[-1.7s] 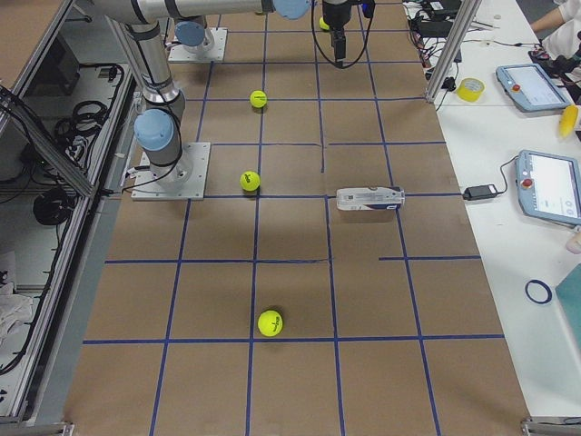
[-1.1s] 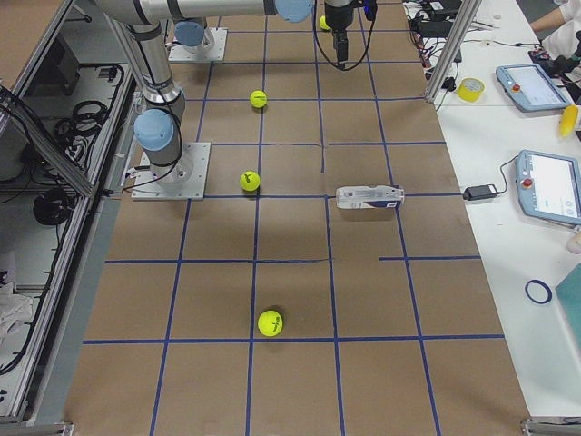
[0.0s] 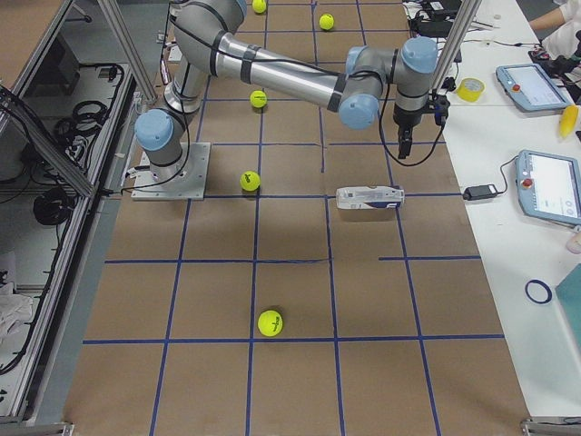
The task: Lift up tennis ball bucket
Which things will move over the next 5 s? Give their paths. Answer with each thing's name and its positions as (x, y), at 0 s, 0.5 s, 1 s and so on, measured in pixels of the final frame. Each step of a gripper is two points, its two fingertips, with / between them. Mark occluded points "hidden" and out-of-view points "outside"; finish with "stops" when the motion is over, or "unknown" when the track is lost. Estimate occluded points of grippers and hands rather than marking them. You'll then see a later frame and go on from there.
white tennis ball can: (370, 197) (370, 197) (370, 197) (370, 197) (369, 196) (367, 194) (363, 167) (359, 135) (354, 117) (348, 101) (342, 85)
robot's right gripper: (401, 135)/(401, 157) (406, 172)/(408, 193) (400, 182)/(404, 204) (398, 191)/(401, 211) (397, 192)/(400, 211) (394, 188)/(397, 206) (390, 157)/(395, 175) (379, 107)/(390, 121) (362, 78)/(377, 88) (348, 70)/(366, 75) (331, 63)/(348, 65)

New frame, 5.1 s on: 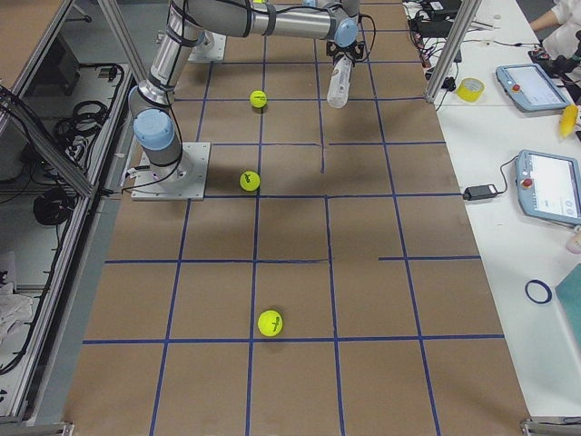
robot's left gripper: outside outside outside outside outside outside (328, 19)/(334, 22) (336, 46)/(342, 47) (334, 67)/(338, 67) (333, 70)/(337, 70) (345, 51)/(346, 51)
robot's right gripper: (329, 63)/(346, 64) (325, 65)/(342, 66) (323, 69)/(340, 68) (323, 64)/(342, 64) (335, 58)/(355, 60) (350, 59)/(372, 68) (329, 35)/(348, 49) (322, 27)/(335, 43) (330, 41)/(338, 58) (330, 46)/(336, 64) (328, 41)/(331, 59)

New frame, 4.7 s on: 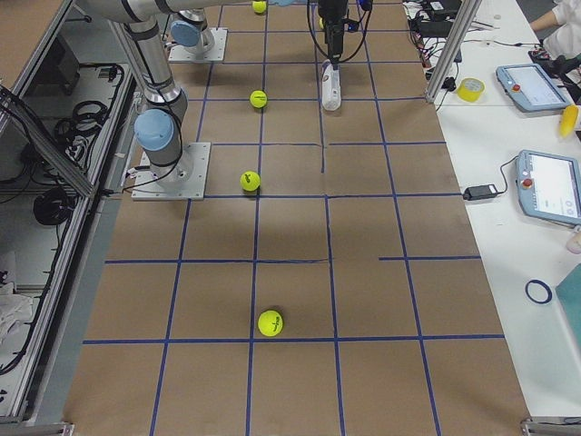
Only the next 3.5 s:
white tennis ball can: (331, 85) (338, 68) (345, 51) (349, 40) (347, 48) stops
robot's left gripper: (336, 67)/(339, 67) (349, 38)/(349, 39) (355, 21)/(355, 21) (358, 33)/(358, 34) (355, 42)/(355, 43) (353, 40)/(354, 45) (353, 14)/(356, 25) outside/(349, 5)

